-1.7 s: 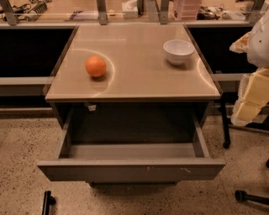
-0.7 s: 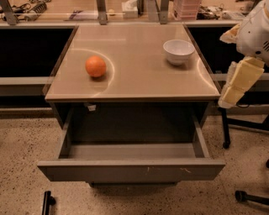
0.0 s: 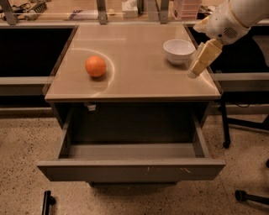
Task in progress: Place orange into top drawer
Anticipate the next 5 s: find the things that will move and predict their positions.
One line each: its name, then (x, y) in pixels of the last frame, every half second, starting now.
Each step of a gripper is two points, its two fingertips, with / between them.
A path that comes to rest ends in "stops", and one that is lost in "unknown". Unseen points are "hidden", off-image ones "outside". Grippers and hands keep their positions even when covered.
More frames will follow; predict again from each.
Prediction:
robot gripper with yellow fingers: (191, 76)/(194, 28) (189, 76)/(193, 28) (169, 76)/(172, 30) (145, 75)/(146, 33) (128, 74)/(128, 34) (115, 72)/(114, 35) (109, 73)/(108, 37) (103, 75)/(102, 41) (99, 77)/(98, 47) (95, 75)/(93, 54) (93, 73)/(92, 58)

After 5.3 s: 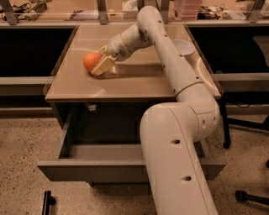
orange: (93, 62) (94, 62) (98, 57) (105, 41) (105, 34) (105, 37) (116, 40) (125, 49) (130, 64) (135, 76) (140, 91)
robot gripper with yellow fingers: (93, 73)/(92, 58) (94, 73)/(93, 57) (98, 68)/(98, 52) (104, 55)/(104, 36) (104, 51)/(103, 29) (104, 54)/(104, 32) (114, 58)/(116, 34) (119, 70)/(124, 43) (123, 84)/(129, 57) (127, 94)/(134, 69) (130, 107)/(138, 85)

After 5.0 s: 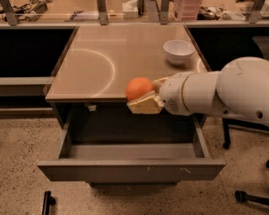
orange: (140, 91) (140, 103) (140, 113) (141, 115) (144, 120) (146, 125) (148, 129) (149, 131) (149, 131) (150, 135) (147, 147)
robot gripper with yellow fingers: (130, 107)/(138, 85) (130, 118)/(137, 97) (130, 127)/(137, 108) (131, 128)/(138, 110) (134, 131)/(141, 116) (136, 134)/(143, 122) (139, 136)/(145, 126) (140, 138)/(146, 129) (140, 138)/(146, 129) (140, 138)/(147, 130) (135, 141)/(145, 133)

